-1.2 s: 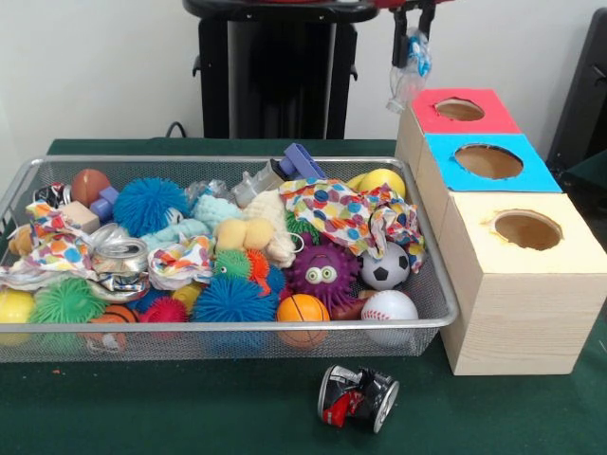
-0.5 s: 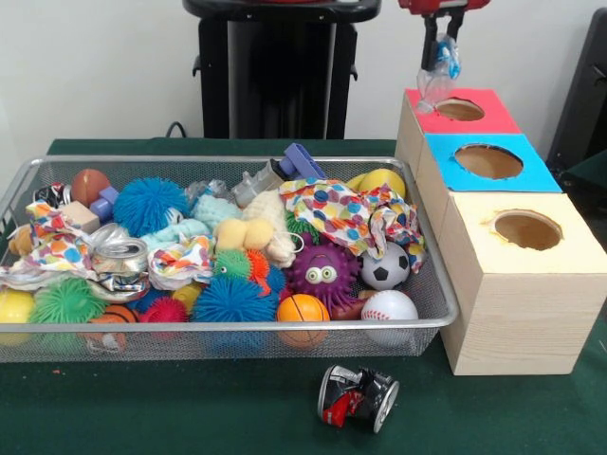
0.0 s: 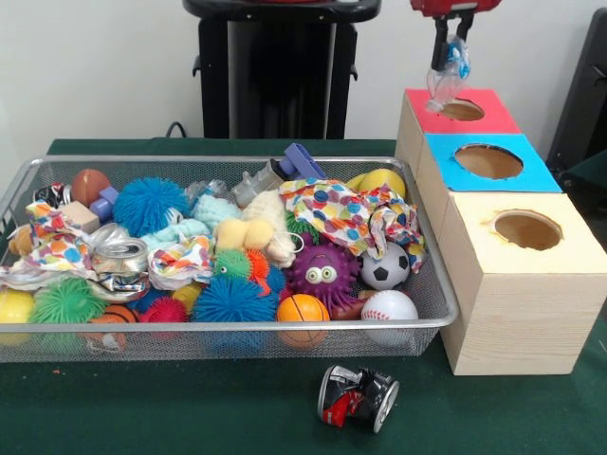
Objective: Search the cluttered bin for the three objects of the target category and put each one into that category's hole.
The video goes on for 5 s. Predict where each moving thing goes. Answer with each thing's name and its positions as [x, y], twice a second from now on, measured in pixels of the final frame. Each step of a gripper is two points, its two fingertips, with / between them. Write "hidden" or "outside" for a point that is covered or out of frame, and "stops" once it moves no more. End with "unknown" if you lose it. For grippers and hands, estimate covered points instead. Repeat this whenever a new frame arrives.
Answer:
crushed clear plastic bottle with blue label: [449, 76] [467, 85] [489, 91] [502, 94] [518, 102] [532, 112] [518, 121] [497, 129] [485, 141] [482, 154] hidden
gripper: [446, 70]/[444, 70] [463, 81]/[461, 81] [487, 88]/[484, 88] [498, 88]/[496, 88] [512, 95]/[510, 95] [529, 107]/[526, 107] [512, 117]/[509, 118] [493, 122]/[490, 123] [479, 137]/[477, 137] [477, 150]/[474, 150] [492, 155]/[462, 157]

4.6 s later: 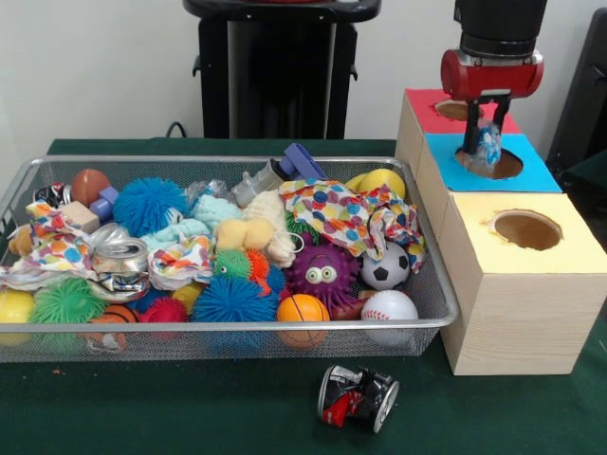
gripper: [479, 154]/[474, 154] [495, 154]/[465, 156] [498, 129]/[468, 131] [472, 106]/[439, 108] [422, 126]/[385, 127] [381, 157]/[340, 157] [332, 188]/[290, 189] [262, 195]/[219, 195] [189, 173]/[144, 172] [199, 160]/[158, 159] [228, 129]/[192, 130]

